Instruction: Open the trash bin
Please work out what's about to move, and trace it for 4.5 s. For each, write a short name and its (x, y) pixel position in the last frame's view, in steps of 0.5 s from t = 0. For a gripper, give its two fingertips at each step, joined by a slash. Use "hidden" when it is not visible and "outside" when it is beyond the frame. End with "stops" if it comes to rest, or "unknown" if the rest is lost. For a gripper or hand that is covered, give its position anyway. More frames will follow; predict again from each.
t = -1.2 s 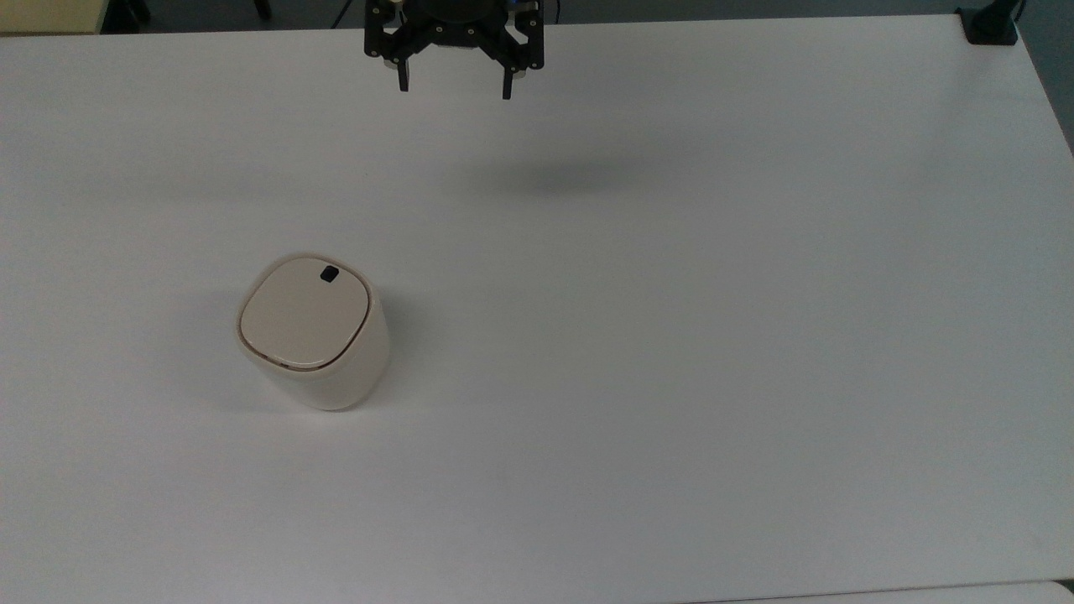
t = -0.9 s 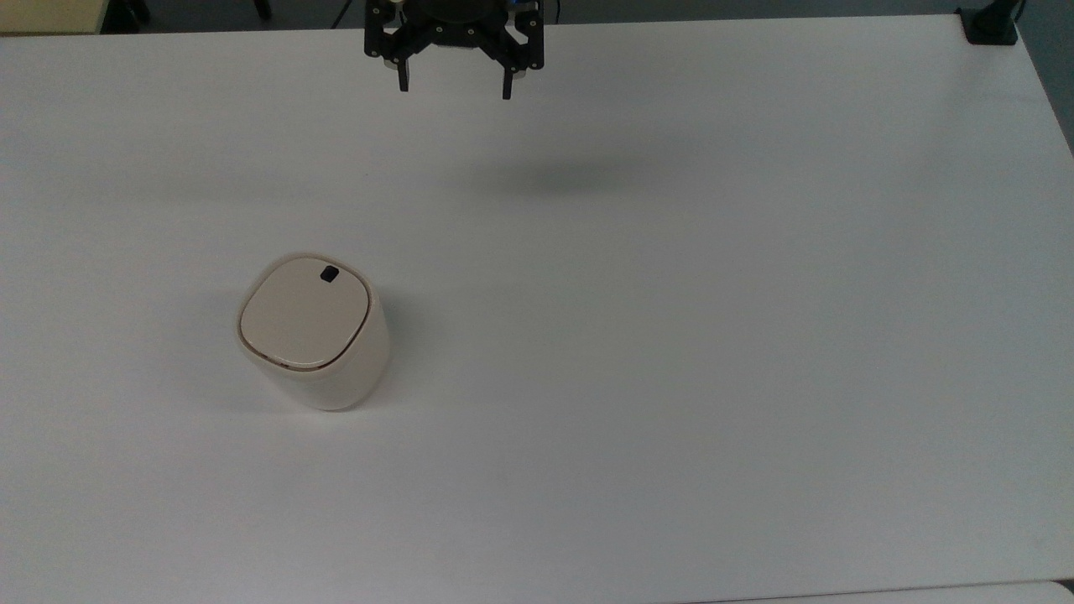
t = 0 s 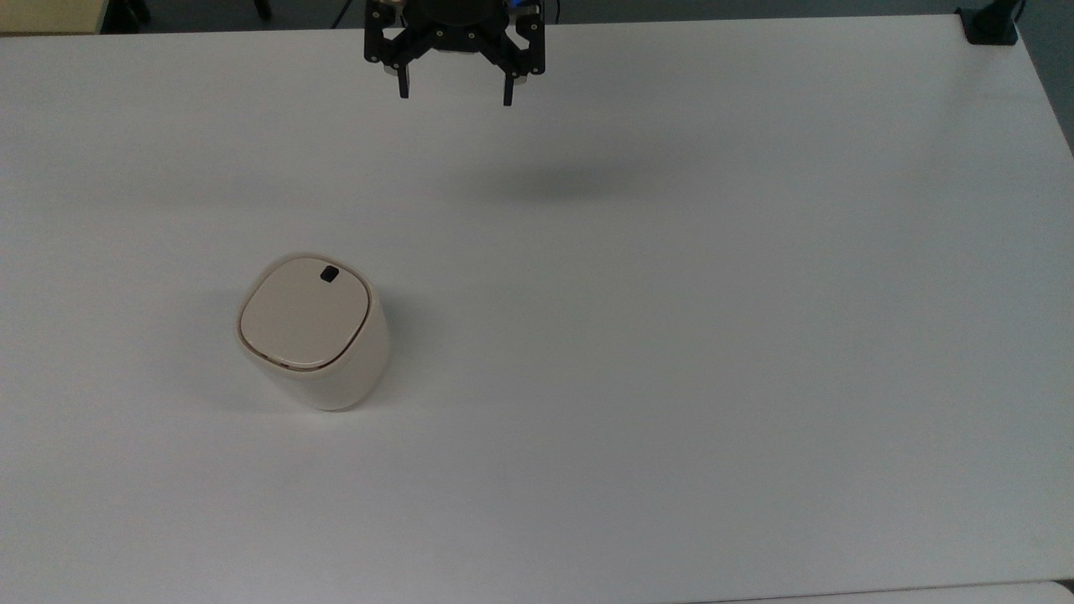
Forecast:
gripper: (410, 93)/(503, 99) (429, 106)/(485, 107) (455, 117)/(460, 117) (374, 192)/(378, 192) (331, 264)/(335, 265) (333, 287)/(337, 288) (333, 288)/(338, 289) (338, 261)/(344, 263) (425, 113)/(434, 114) (439, 87)/(478, 87)

